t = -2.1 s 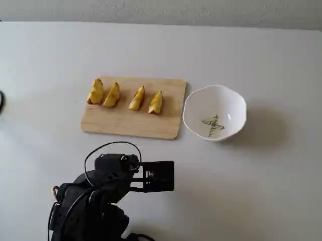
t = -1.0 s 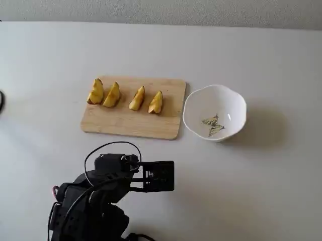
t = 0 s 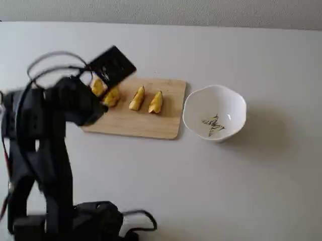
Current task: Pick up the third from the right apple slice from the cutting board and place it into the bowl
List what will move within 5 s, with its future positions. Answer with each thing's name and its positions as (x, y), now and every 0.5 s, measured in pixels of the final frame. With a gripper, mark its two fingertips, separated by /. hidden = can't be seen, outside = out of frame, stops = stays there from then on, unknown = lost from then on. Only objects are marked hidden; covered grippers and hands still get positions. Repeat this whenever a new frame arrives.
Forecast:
apple slice: (112, 95) (112, 95) (113, 96) (116, 97) (134, 91) (171, 70) (203, 69) (232, 80) (220, 123) stops
gripper: (104, 108)/(95, 96) (106, 97)/(98, 88) (113, 94)/(105, 84) (122, 103)/(116, 96) (120, 96)/(118, 92) (157, 60)/(156, 55) (215, 77)/(216, 70) (232, 86)/(234, 79) (233, 87)/(237, 72) (197, 66)/(197, 64) (64, 56)/(64, 55)

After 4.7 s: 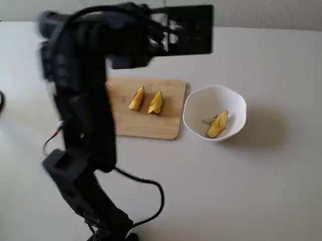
gripper: (153, 38)/(153, 38) (64, 107)/(64, 107) (116, 142)/(116, 142) (128, 157)/(128, 157) (134, 161)/(134, 161) stops

